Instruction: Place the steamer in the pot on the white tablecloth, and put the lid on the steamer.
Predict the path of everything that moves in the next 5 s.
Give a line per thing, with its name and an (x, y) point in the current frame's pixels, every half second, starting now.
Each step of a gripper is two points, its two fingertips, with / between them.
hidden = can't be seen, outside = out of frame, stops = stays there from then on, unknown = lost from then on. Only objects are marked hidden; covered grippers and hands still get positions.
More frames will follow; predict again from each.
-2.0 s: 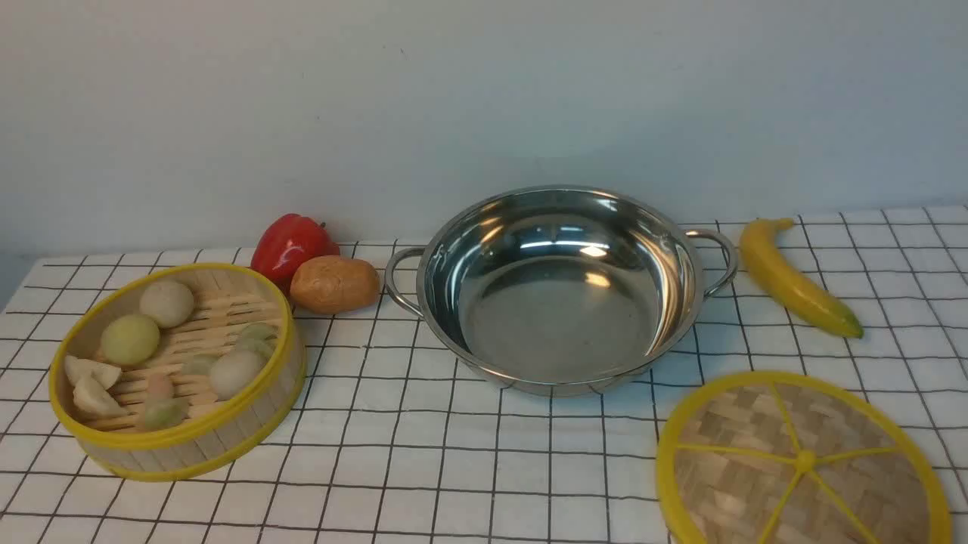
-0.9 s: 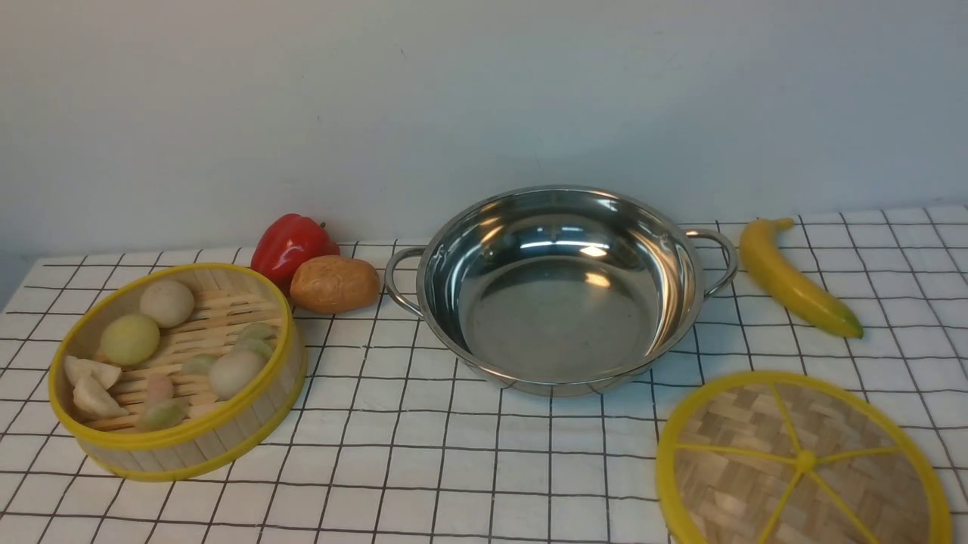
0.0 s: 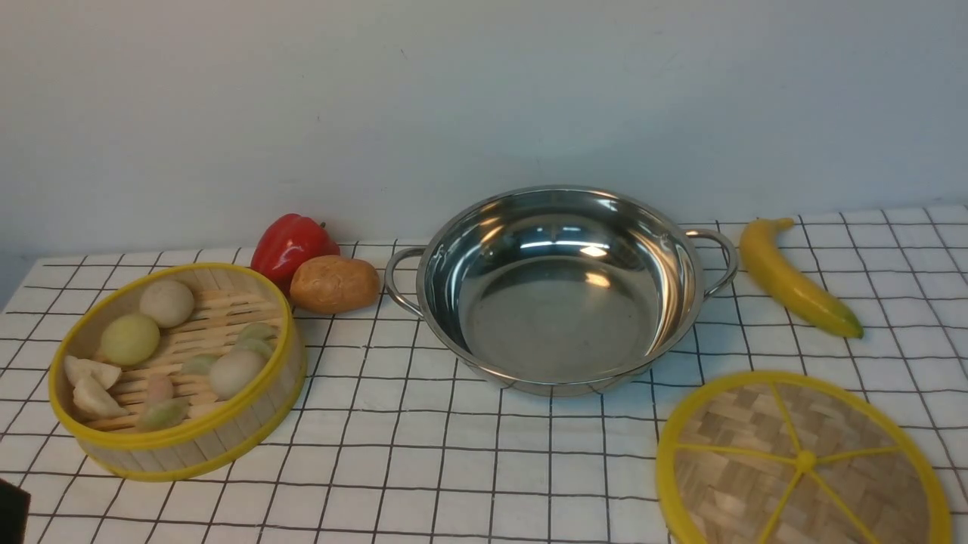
robot's left gripper: outside/(7, 500) outside outside outside outside outside (2, 410)/(32, 391) (35, 396)/(61, 376) (27, 377)/(51, 362) (29, 398)/(54, 385) (41, 410)/(64, 397)

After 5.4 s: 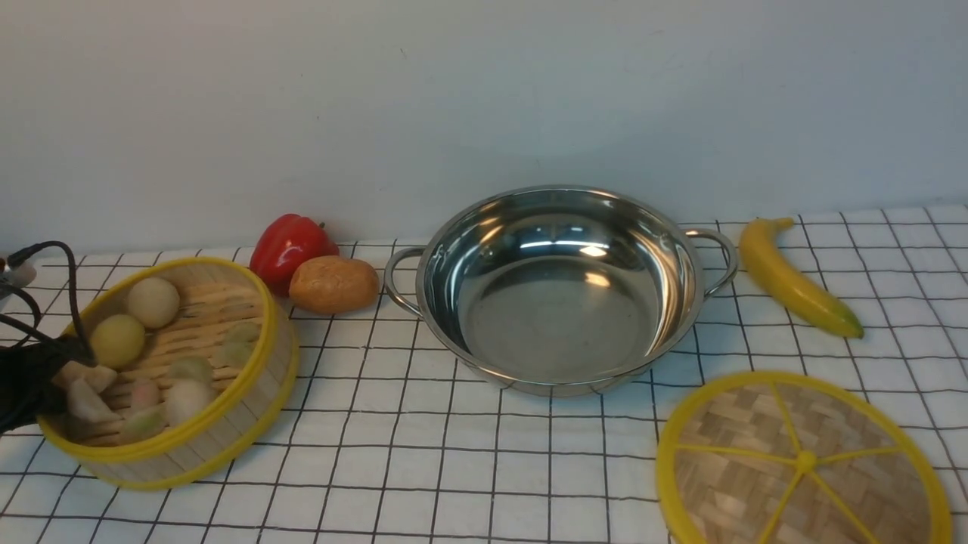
bamboo steamer with dumplings: (169, 372) (138, 361) (284, 262) (439, 255) (555, 273) (556, 276) stops
robot's left gripper: (45, 406)/(53, 402) (11, 373)/(20, 370) (121, 237)/(130, 236) (424, 222)/(431, 222) (457, 235)/(464, 236) (464, 259)/(471, 259) (462, 238)/(489, 239) (436, 206)/(482, 210) (368, 176)/(369, 176) (203, 306)/(203, 306) (156, 430)/(156, 430)
robot's right gripper: outside outside outside outside outside outside outside outside outside outside (856, 384)/(878, 388)

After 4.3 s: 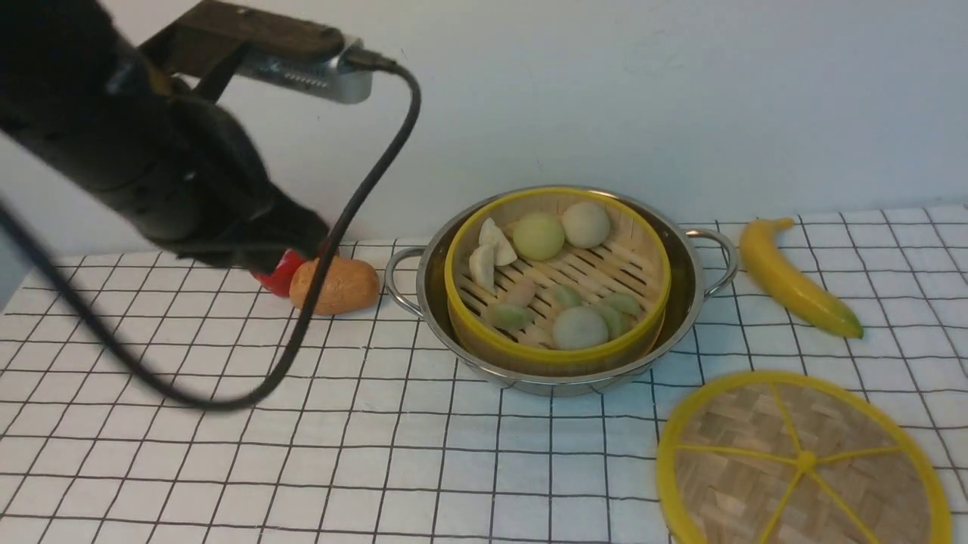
yellow-rimmed woven lid: (805, 473) (805, 473) (805, 473) (805, 473) (805, 473) (805, 473) (805, 473) (739, 396) (664, 307) (592, 225) (575, 247)
robot's left gripper: (269, 254)/(269, 254) (146, 354)/(146, 354) (185, 493)/(186, 493) (191, 479)/(193, 480) stops
robot's right gripper: outside (870, 390)/(891, 396) (832, 419)/(856, 416) (812, 451)/(837, 444) (792, 459)/(819, 451) (790, 453)/(823, 442) (787, 451)/(820, 439) (802, 471)/(821, 465) (781, 317)/(802, 312) (589, 181)/(605, 177) (560, 213)/(575, 209)

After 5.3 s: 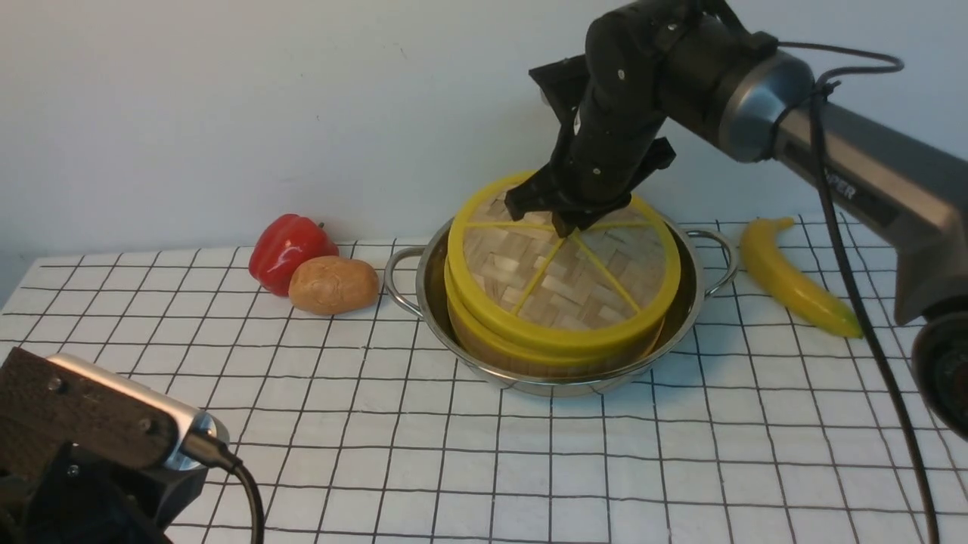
yellow-rimmed woven lid: (564, 261) (560, 265) (560, 270) (560, 270) (557, 268) (551, 263) (544, 257) (544, 253) (547, 229) (562, 241) (560, 259)
robot's right gripper: (561, 227)/(577, 222) (554, 230)/(569, 225) (551, 239)/(566, 234) (550, 238)/(565, 233) (550, 237)/(564, 231) (546, 226)/(560, 221) (537, 221)/(551, 216) (537, 218)/(552, 213) (541, 193)/(556, 188) (556, 198)/(571, 193) (553, 224)/(568, 219)

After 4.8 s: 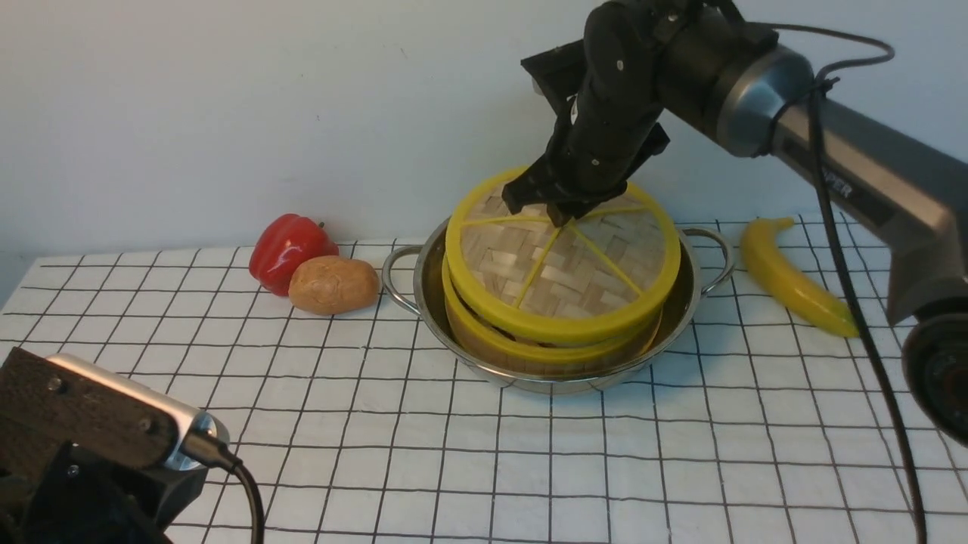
robot's right gripper: (557, 215)/(572, 210) (546, 234)/(561, 229) (544, 235)/(562, 228) (542, 232)/(571, 222) outside outside outside outside outside outside outside

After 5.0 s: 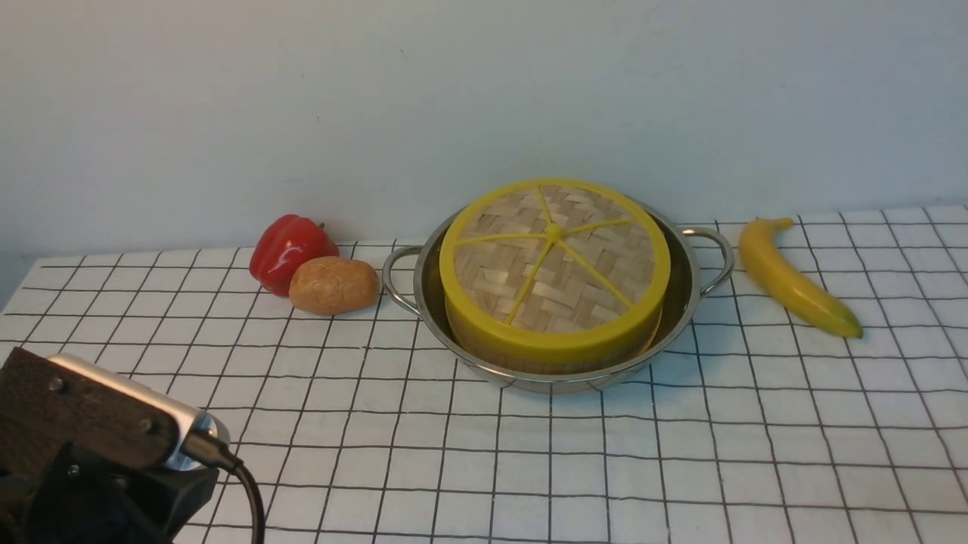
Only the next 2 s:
robot's left gripper: (179, 473)/(206, 485) (61, 442)/(98, 456) outside/(26, 534) outside/(37, 539) outside/(38, 539)

